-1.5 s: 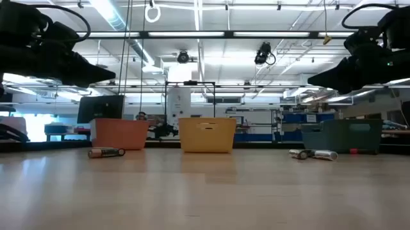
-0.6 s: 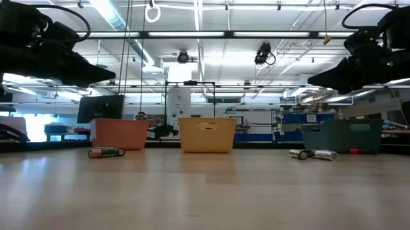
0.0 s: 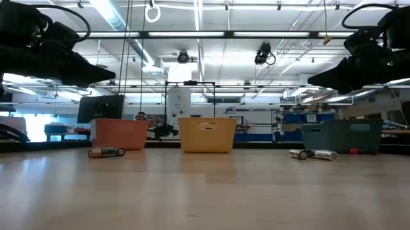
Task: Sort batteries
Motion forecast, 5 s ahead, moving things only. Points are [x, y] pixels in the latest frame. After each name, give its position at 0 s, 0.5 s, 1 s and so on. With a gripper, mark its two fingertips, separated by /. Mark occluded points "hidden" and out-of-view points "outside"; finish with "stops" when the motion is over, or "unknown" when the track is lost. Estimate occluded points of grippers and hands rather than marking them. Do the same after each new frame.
robot's right gripper: [308, 82]/[308, 83] [308, 82]/[308, 83] [308, 82]/[308, 83] [308, 81]/[308, 82] [306, 66]/[306, 66] [307, 57]/[307, 58] [309, 76]/[309, 77] [336, 121]/[337, 122] [357, 144]/[359, 144] [372, 146]/[376, 143] [372, 150]/[379, 145]

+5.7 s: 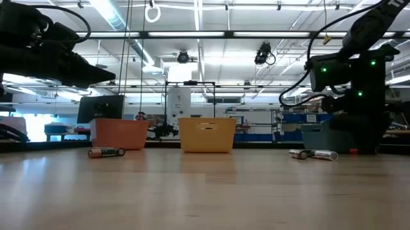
red and black battery: [363, 151] [361, 151] [333, 125] [305, 99] [309, 94] hidden hidden hidden hidden hidden hidden
robot's left gripper: [114, 78]/[114, 78] [115, 78]/[114, 78] [115, 78]/[114, 78] [115, 73]/[115, 73] [115, 71]/[115, 71] [115, 71]/[115, 71] [114, 68]/[113, 68] [113, 68]/[113, 67] [113, 69]/[113, 68] [111, 75]/[111, 74] [101, 100]/[100, 100]
robot's right gripper: [366, 156]/[373, 152] [368, 159]/[373, 156] [366, 153]/[368, 152] [305, 102]/[307, 103] [324, 105]/[326, 105] [333, 130]/[337, 129] [341, 138]/[346, 138] [334, 134]/[343, 132] [311, 105]/[314, 104] [256, 76]/[256, 76] [248, 74]/[248, 75]

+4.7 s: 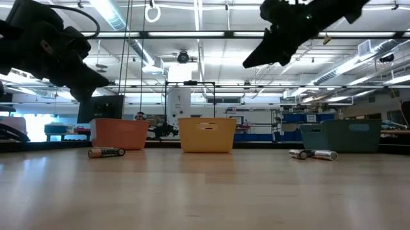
orange plastic bin: [120, 134] [120, 134] [120, 134] [120, 134] [121, 134] [129, 135] [128, 135] [125, 134] [123, 134] stops
robot's left gripper: [107, 85]/[106, 84] [104, 109]/[104, 108] [110, 124]/[113, 121] [132, 103]/[133, 103] [127, 126]/[127, 126] [118, 121]/[118, 121] [156, 111]/[156, 111] [160, 131]/[160, 132] [155, 128]/[155, 128] [154, 95]/[154, 95] [100, 107]/[100, 107]
robot's right gripper: [244, 66]/[244, 66] [247, 76]/[247, 77] [248, 78]/[249, 80] [247, 77]/[247, 77] [247, 78]/[248, 78] [248, 79]/[248, 79] [247, 77]/[247, 78] [249, 80]/[249, 81] stops

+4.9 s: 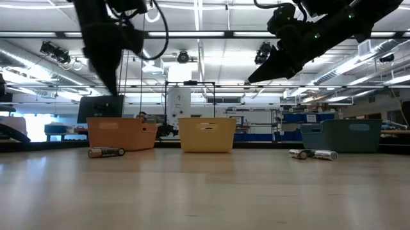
copper and black Duracell battery: [103, 153] [103, 153] [103, 153] [103, 153] [103, 153] [106, 153] [112, 153] stops
red and black battery: [119, 152] [119, 152] [119, 152] [130, 152] [143, 151] [160, 151] [177, 150] [186, 150] stops
copper and black battery: [102, 151] [102, 151] [102, 151] [102, 151] [99, 150] [103, 125] [122, 95] hidden hidden hidden hidden
robot's left gripper: [113, 96]/[113, 96] [98, 134]/[99, 134] [98, 142]/[103, 142] [94, 152]/[100, 154] [93, 158]/[94, 160] [101, 128]/[101, 128] [115, 93]/[117, 94] [123, 122]/[124, 122] [119, 142]/[120, 143] [120, 140]/[123, 142] [129, 104]/[132, 106]

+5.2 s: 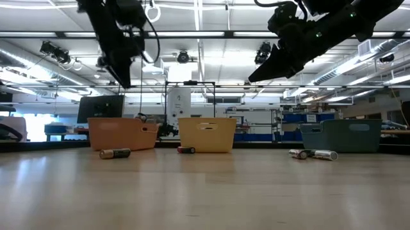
copper and black battery: hidden hidden hidden [119, 151] [119, 151] [124, 142] [134, 126] [169, 100] [192, 107] [203, 123] [204, 126]
robot's left gripper: [126, 88]/[128, 88] [109, 102]/[111, 99] [117, 129]/[120, 126] [114, 146]/[120, 143] [109, 158]/[117, 159] [103, 160]/[105, 161] [127, 133]/[127, 133] [170, 97]/[170, 97] [189, 109]/[190, 109] [201, 128]/[201, 128] [201, 133]/[201, 133]

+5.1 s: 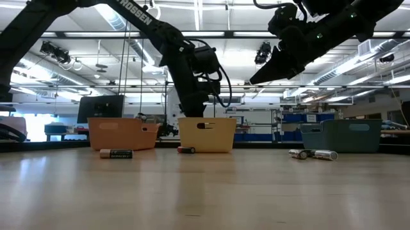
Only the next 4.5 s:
robot's left gripper: [202, 133]/[203, 134] [203, 139]/[204, 140] [202, 145]/[202, 145] [202, 148]/[202, 149] [202, 148]/[203, 148] [199, 140]/[200, 141] [206, 103]/[206, 104] [200, 87]/[200, 87] [167, 70]/[167, 70] [140, 101]/[140, 100]
robot's right gripper: [251, 82]/[251, 82] [251, 82]/[251, 83] [254, 88]/[254, 88] [253, 87]/[253, 87] [253, 87]/[253, 88] [253, 87]/[253, 88] [253, 86]/[253, 86] [230, 95]/[231, 95] [220, 92]/[220, 92] [217, 89]/[217, 90]

